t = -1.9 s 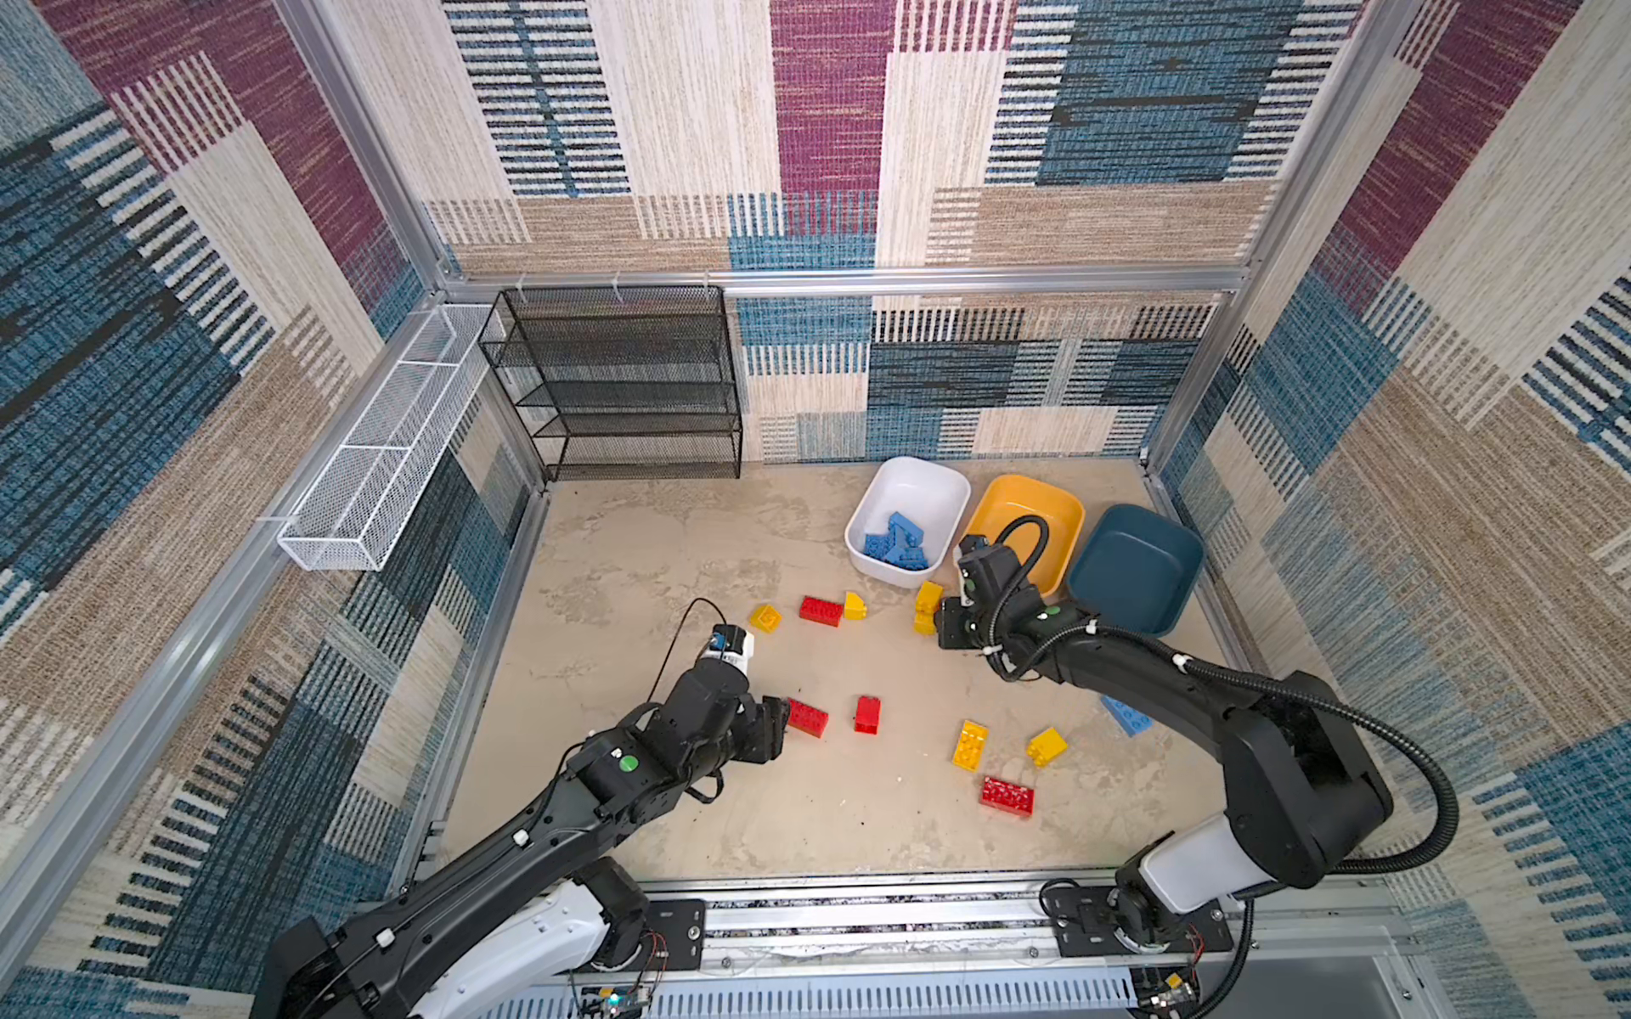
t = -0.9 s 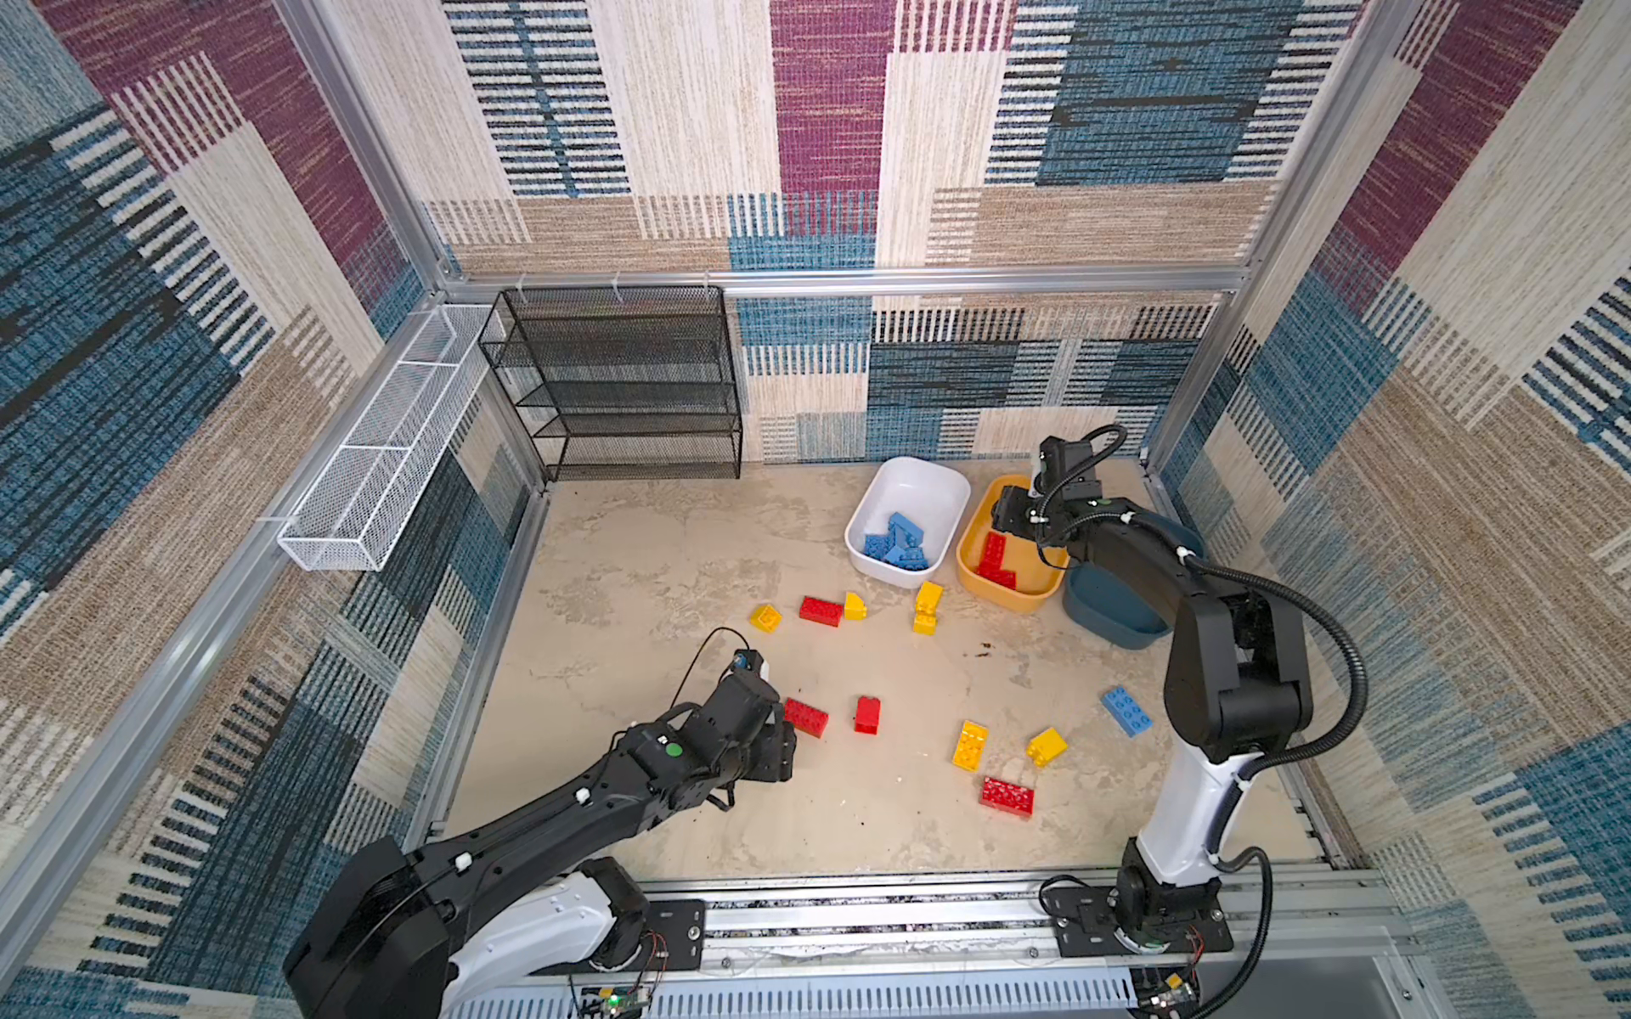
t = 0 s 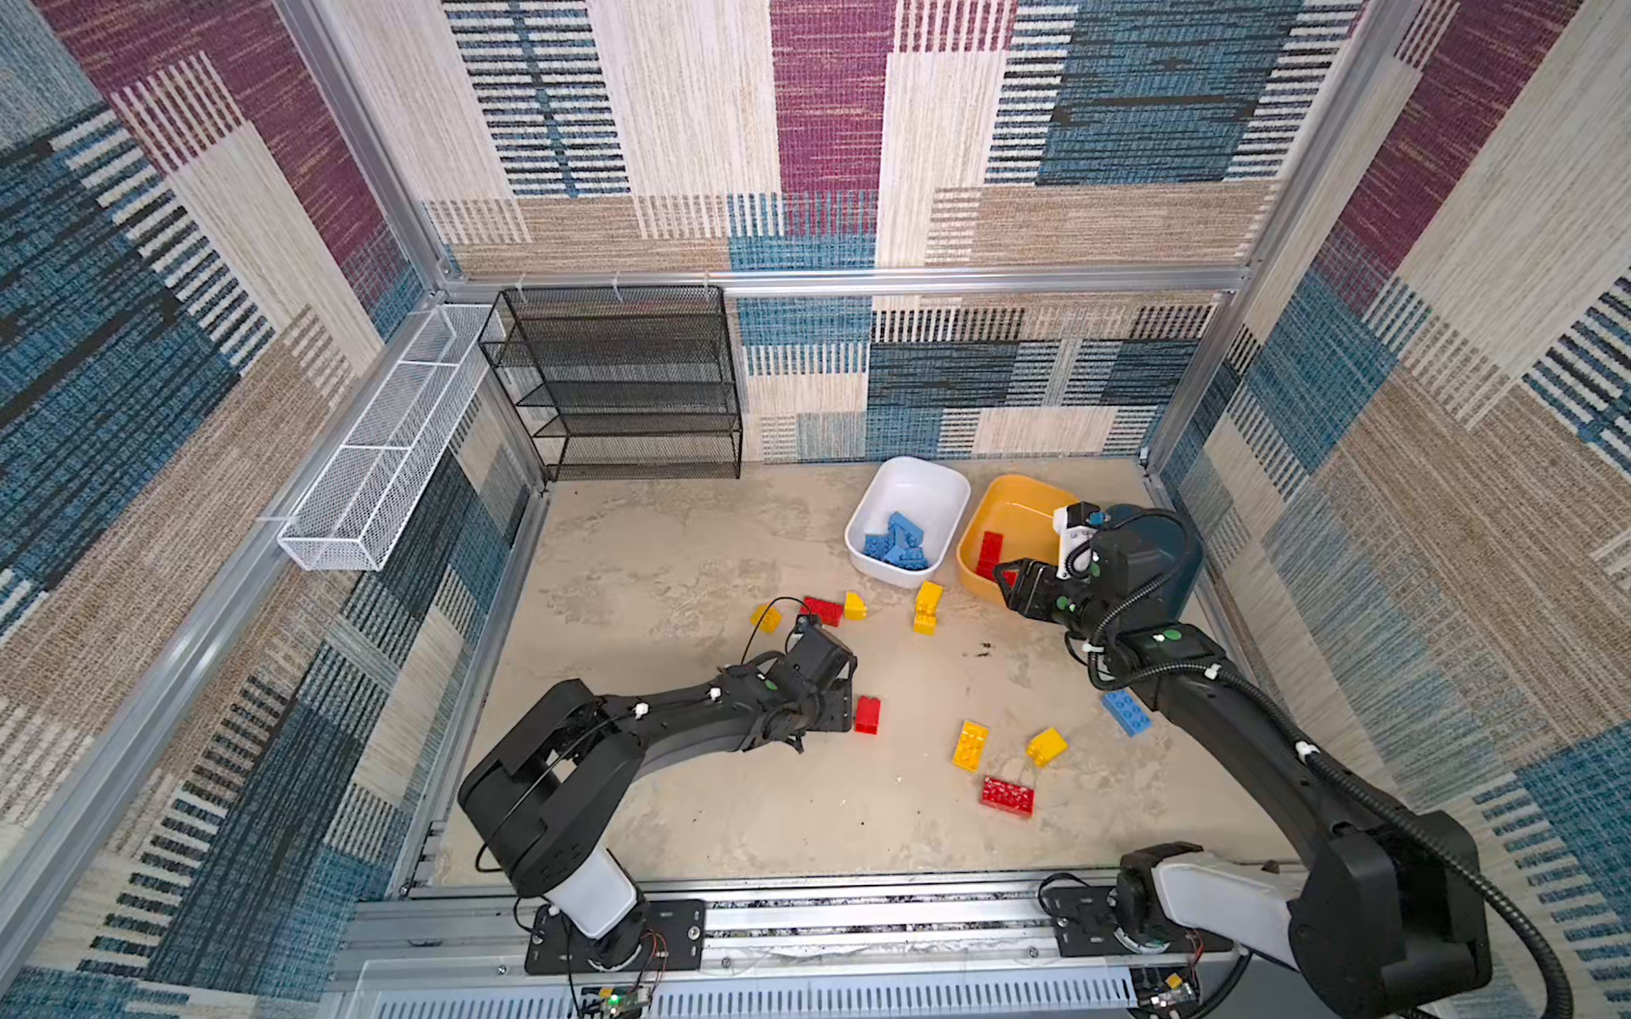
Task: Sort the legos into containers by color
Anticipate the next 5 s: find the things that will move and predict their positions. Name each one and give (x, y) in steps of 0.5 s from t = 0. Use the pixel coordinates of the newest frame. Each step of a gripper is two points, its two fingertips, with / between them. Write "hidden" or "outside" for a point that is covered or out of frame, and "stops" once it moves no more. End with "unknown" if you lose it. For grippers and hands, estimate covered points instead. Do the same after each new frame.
red lego brick: hidden hidden hidden hidden hidden (866, 701) (879, 680) (913, 642) (968, 594) hidden (1012, 566)
left gripper: (851, 690)/(846, 729) (869, 670)/(864, 708) (868, 669)/(861, 707) (869, 667)/(862, 705) (885, 666)/(877, 701) (900, 665)/(892, 698) (916, 644)/(908, 680) (947, 607)/(937, 645) (994, 554)/(984, 589) (1017, 527)/(1007, 561) (992, 533)/(984, 571)
right gripper: (999, 566)/(1007, 606) (984, 578)/(1004, 619) (984, 584)/(1005, 626) (984, 590)/(1007, 633) (984, 597)/(1007, 640) (984, 604)/(1007, 647) (990, 604)/(1015, 653) (1002, 597)/(1030, 656) (1011, 590)/(1042, 658) (1006, 597)/(1042, 663) (986, 613)/(1026, 676)

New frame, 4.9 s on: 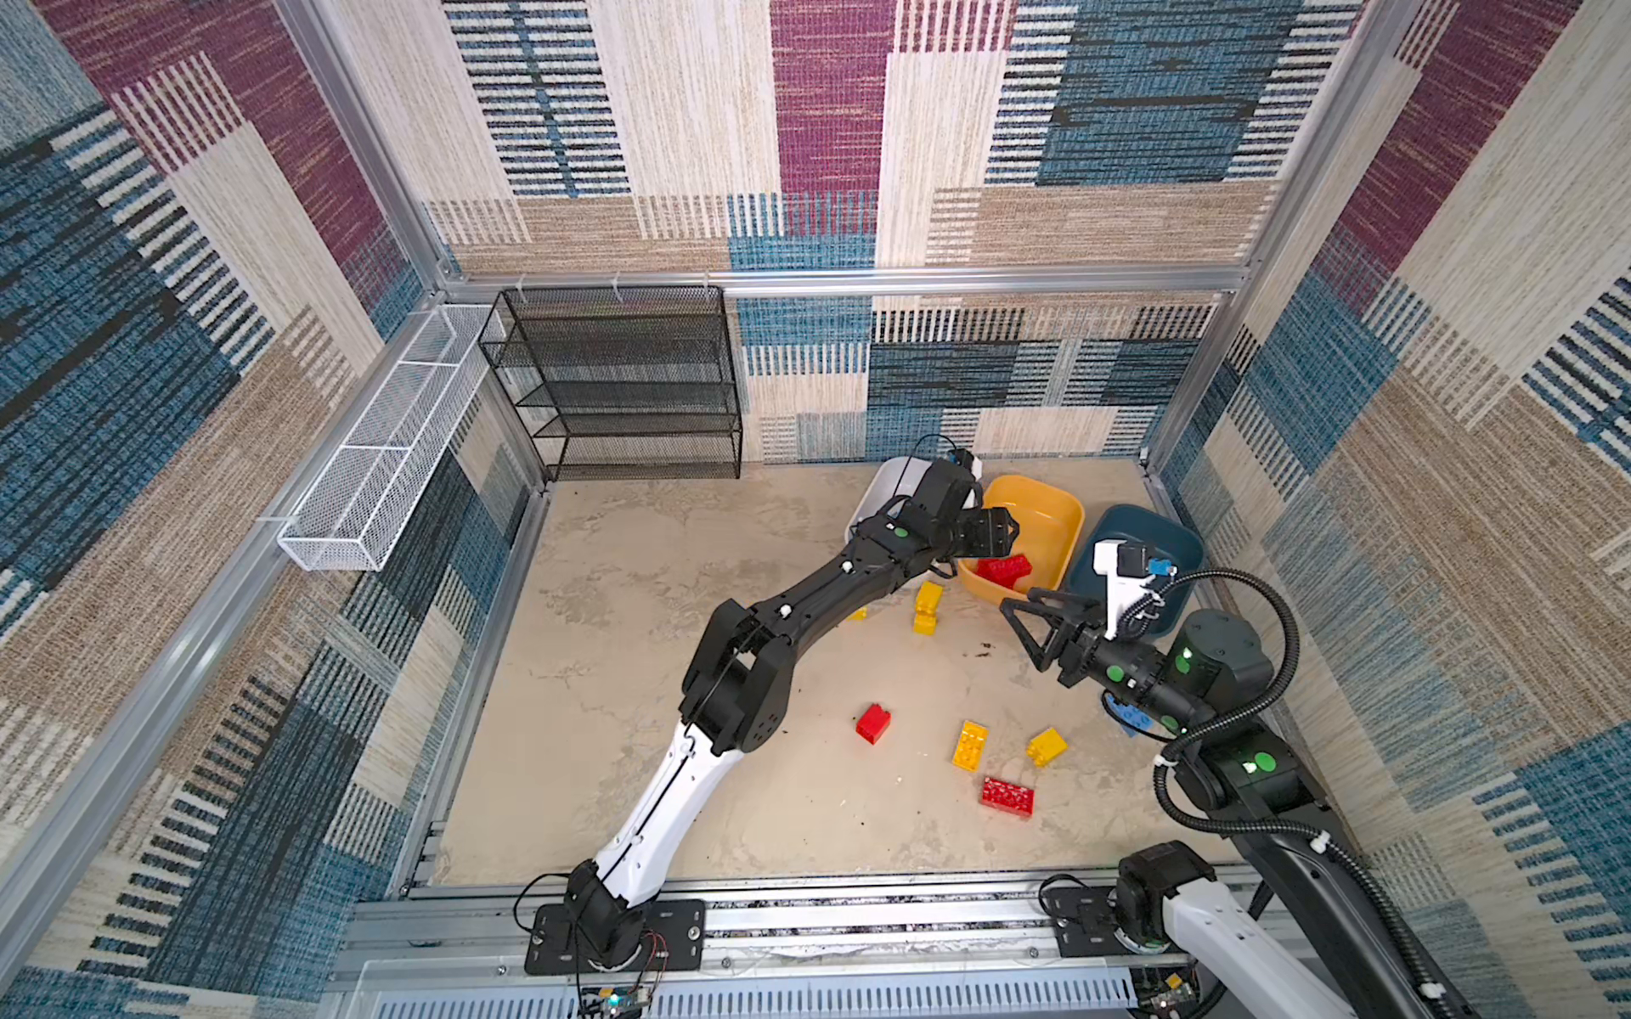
short red lego brick: (872, 723) (872, 723) (872, 723) hidden hidden (882, 680) hidden hidden hidden (976, 545) (976, 545)
left gripper: (1017, 517)/(1009, 553) (892, 596)/(882, 642) (777, 683)/(770, 739) (766, 698)/(761, 753) (759, 710)/(756, 764) (770, 709)/(765, 762) (782, 711)/(777, 762) (808, 661)/(804, 711) (835, 627)/(831, 673) (857, 618)/(849, 659) (857, 603)/(848, 641)
right gripper: (1002, 601)/(1040, 667) (925, 660)/(971, 708) (859, 726)/(892, 759) (859, 720)/(891, 753) (861, 708)/(891, 742) (889, 651)/(912, 689) (984, 540)/(979, 576) (966, 543)/(974, 582) (953, 565)/(971, 609) (945, 595)/(971, 647) (943, 596)/(971, 648)

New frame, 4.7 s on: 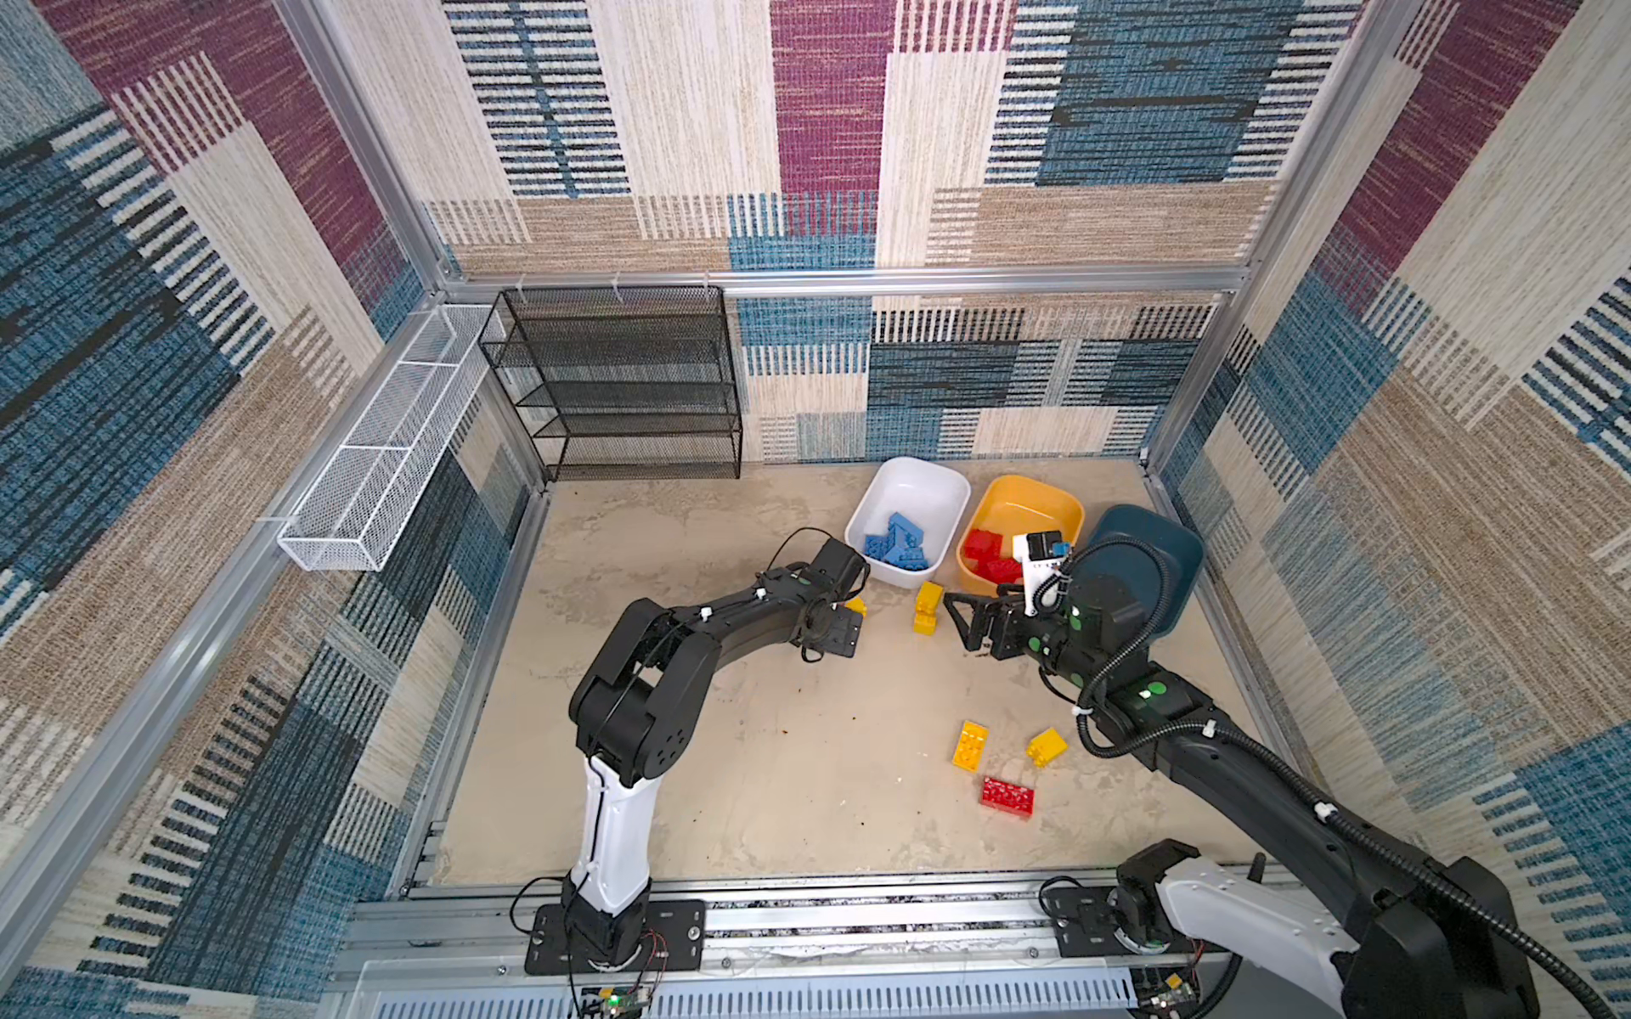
left gripper: (861, 616)/(851, 655) (854, 594)/(846, 632) (846, 596)/(838, 637) (923, 568)/(914, 604) (999, 541)/(989, 572) (1019, 526)/(1011, 561) (959, 556)/(950, 598) (877, 647)/(864, 693) (846, 680)/(828, 731) stops
right gripper: (943, 596)/(971, 650) (943, 596)/(971, 647) (945, 591)/(971, 645) (950, 579)/(980, 636) (955, 568)/(989, 628) (962, 570)/(996, 631) (976, 604)/(996, 652) (963, 701)/(976, 741) (986, 757)/(976, 795) stops

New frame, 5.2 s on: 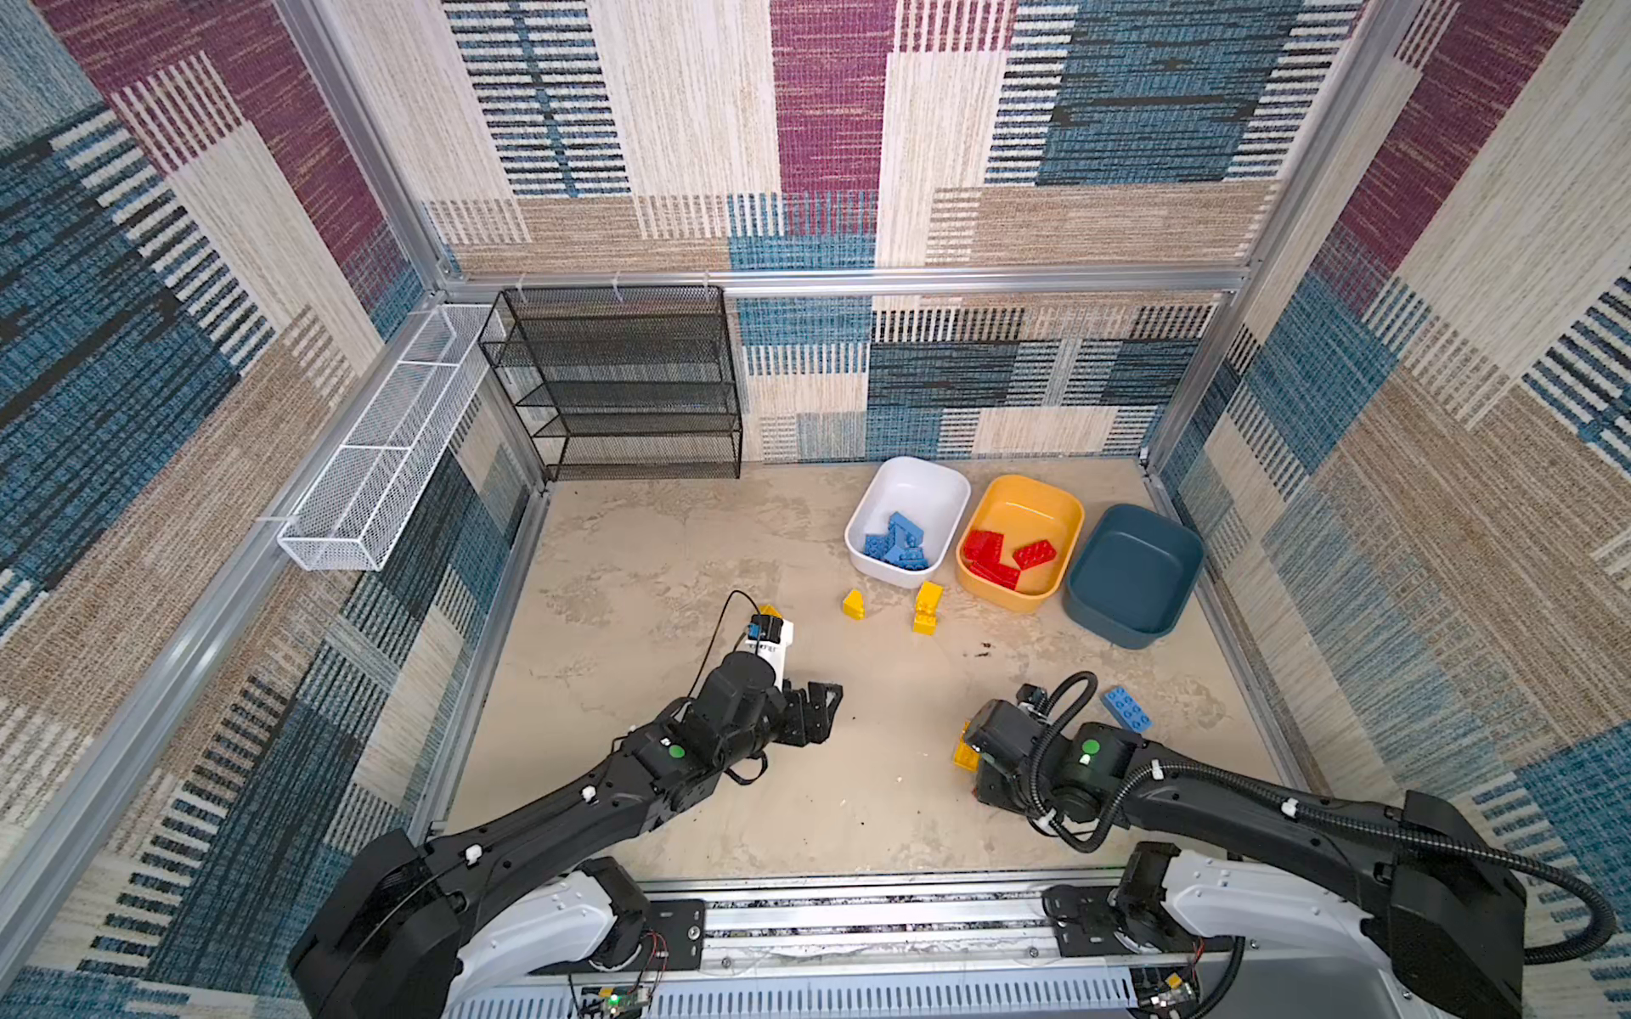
wide red lego brick: hidden hidden (978, 735) (993, 630) (1016, 554) (1008, 551) (999, 547) stops
left gripper: (844, 688)/(826, 741) (844, 689)/(827, 741) (845, 688)/(829, 739) (849, 685)/(834, 735) (874, 682)/(858, 729) (925, 672)/(905, 716) (976, 663)/(953, 703) (1047, 670)/(1021, 708) (1149, 703)/(1119, 739) (1152, 716)/(1121, 749) (1150, 718)/(1115, 749)
right gripper: (981, 762)/(976, 797) (975, 743)/(971, 780) (974, 695)/(971, 735) (999, 592)/(992, 632) (1030, 501)/(1023, 540) (1031, 459)/(1032, 501) (1032, 417)/(1042, 462) (1023, 376)/(1037, 427) (999, 336)/(1012, 397) (979, 364)/(991, 423) (989, 371)/(1002, 429)

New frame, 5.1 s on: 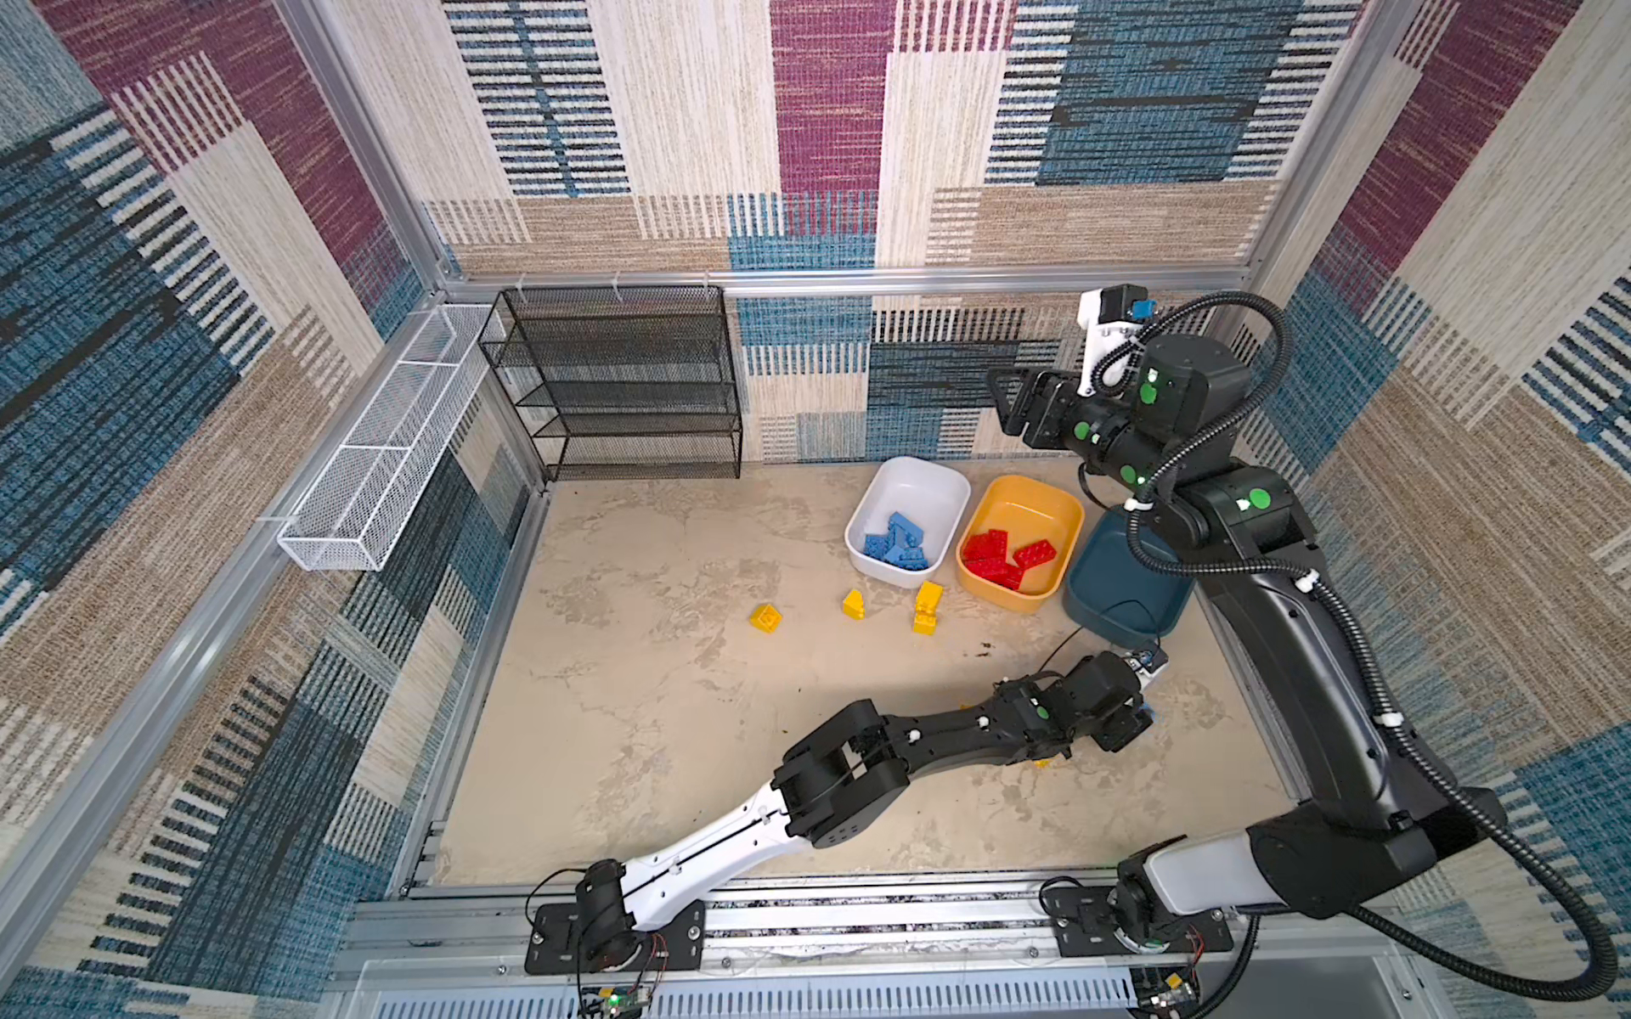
left gripper: (1149, 718)/(1114, 749) (1138, 722)/(1103, 752) (1129, 722)/(1094, 753) (1124, 723)/(1089, 754) (1100, 700)/(1068, 732) (1048, 636)/(1023, 671) (995, 571)/(978, 610) (948, 541)/(937, 583) (911, 564)/(903, 609) (874, 587)/(868, 634) (852, 655)/(845, 706)
right gripper: (991, 372)/(1004, 431) (987, 367)/(1001, 426) (979, 367)/(993, 426) (969, 380)/(984, 438) (974, 404)/(992, 461) (993, 433)/(1012, 492) (1013, 462)/(1033, 524) (1013, 510)/(1033, 570) (986, 589)/(1004, 639) (959, 667)/(974, 707) (952, 694)/(958, 738)

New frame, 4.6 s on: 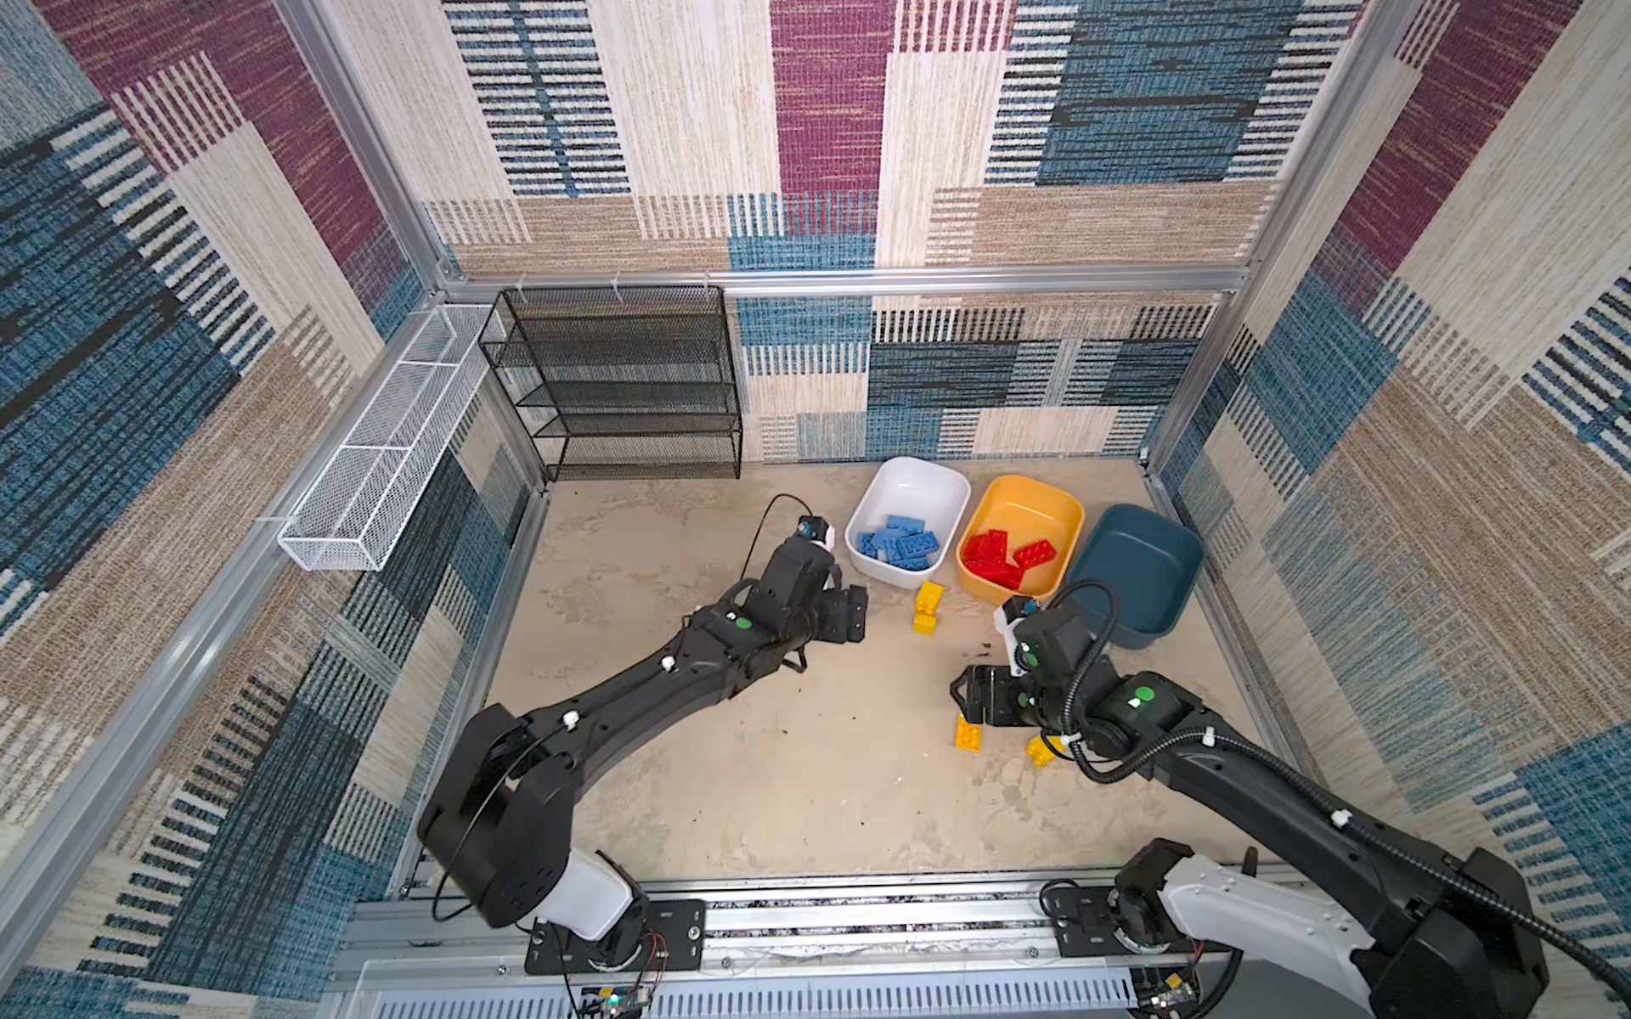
long yellow lego brick: (968, 726) hidden hidden hidden hidden hidden (1098, 584) (1100, 592) stops
left gripper: (866, 591)/(861, 639) (848, 671)/(841, 723) (836, 703)/(827, 758) (833, 699)/(823, 755) (836, 697)/(826, 752) (841, 702)/(831, 755) (856, 691)/(846, 745) (899, 658)/(887, 708) (951, 631)/(936, 673) (958, 627)/(943, 661) (960, 619)/(945, 656)
right gripper: (953, 683)/(968, 721) (951, 697)/(956, 743) (948, 703)/(948, 748) (942, 691)/(942, 734) (997, 619)/(992, 657) (1073, 563)/(1061, 595) (1115, 542)/(1100, 573) (1103, 530)/(1101, 570) (1072, 530)/(1092, 579) stops

